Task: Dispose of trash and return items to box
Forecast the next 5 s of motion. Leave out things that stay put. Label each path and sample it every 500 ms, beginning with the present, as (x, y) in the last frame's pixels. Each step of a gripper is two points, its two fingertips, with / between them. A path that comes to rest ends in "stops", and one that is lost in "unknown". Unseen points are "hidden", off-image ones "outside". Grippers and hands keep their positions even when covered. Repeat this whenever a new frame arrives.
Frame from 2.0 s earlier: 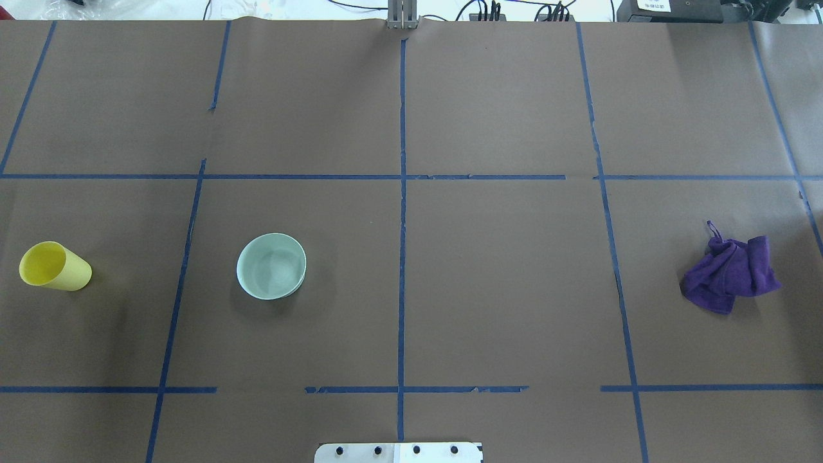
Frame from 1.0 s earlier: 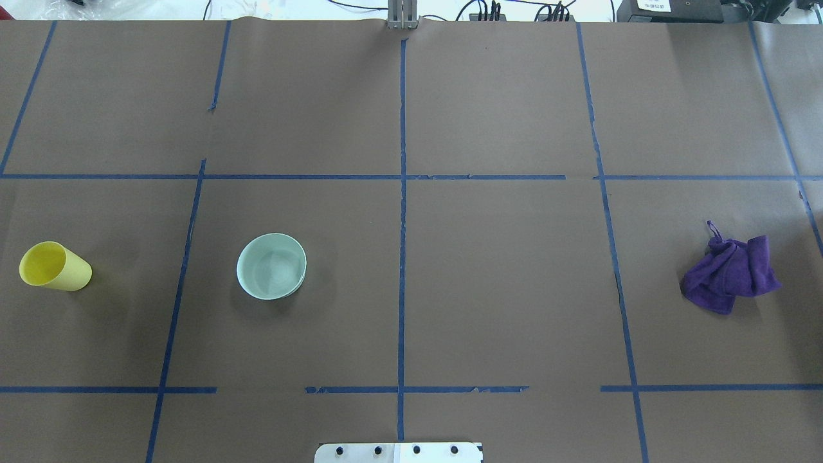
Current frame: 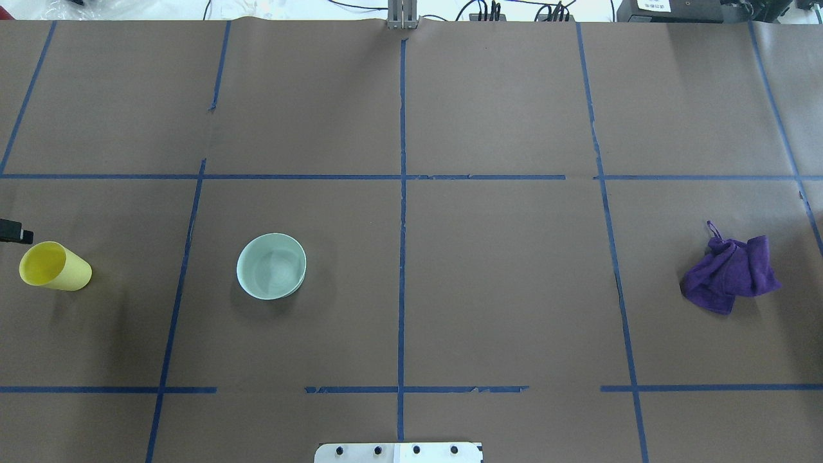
yellow cup: (55, 266) (55, 266) (55, 266) (56, 264) (56, 256) (57, 249) (49, 236) (33, 223) hidden hidden hidden
left gripper: (32, 238)/(22, 237) (40, 247)/(28, 247) (47, 257)/(35, 257) (52, 262)/(39, 263) (48, 254)/(38, 256) (45, 247)/(37, 248) (33, 235)/(27, 236) (15, 221)/(9, 223) outside outside outside
right gripper: outside outside outside outside outside outside (795, 197)/(806, 195) (758, 213)/(772, 209) (725, 238)/(739, 234) (713, 253)/(728, 251) (729, 254)/(736, 253)

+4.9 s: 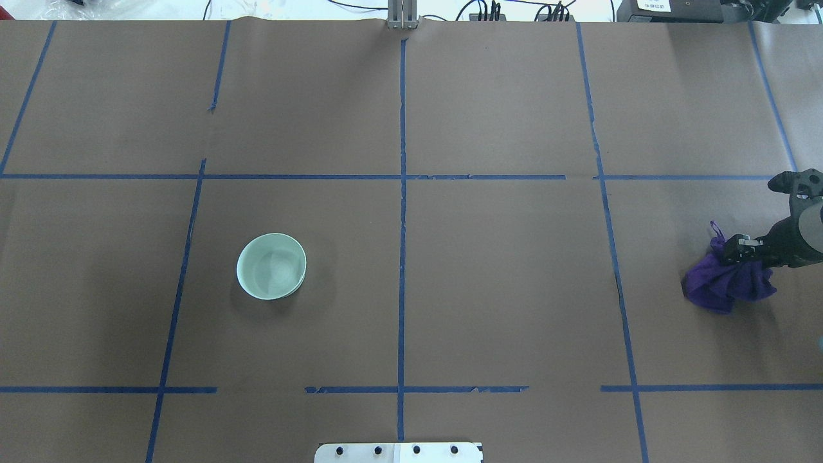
purple cloth: (728, 274) (731, 270) (759, 245) (788, 217) (812, 197) hidden hidden hidden hidden hidden hidden
left gripper: outside outside outside outside outside outside outside outside outside (8, 160)/(3, 160) (93, 196)/(82, 192)
right gripper: (725, 256)/(732, 255) (745, 249)/(752, 249) outside outside outside outside outside outside outside outside outside

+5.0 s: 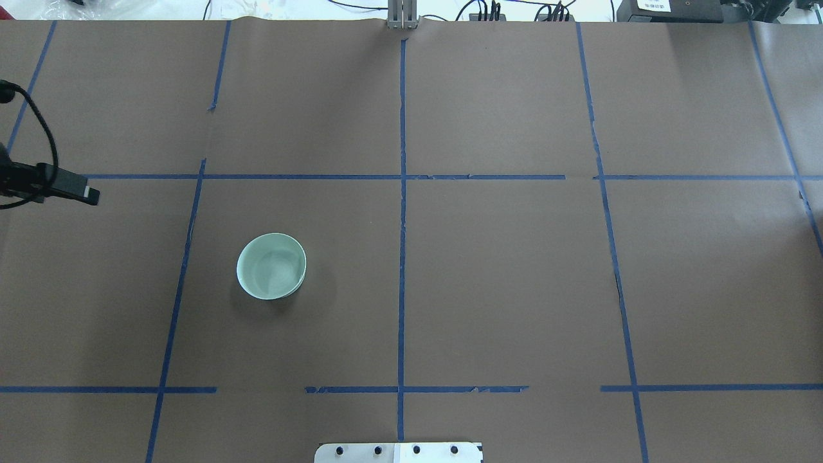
pale green bowl: (271, 266) (271, 266) (271, 266) (271, 266) (266, 251) (261, 237) (229, 204) (91, 162) hidden hidden hidden
left gripper: (99, 198)/(87, 194) (154, 221)/(142, 218) (210, 244)/(197, 241) (265, 266)/(251, 265) (252, 255)/(241, 253) (239, 243)/(231, 242) (202, 211)/(195, 210) outside outside outside outside

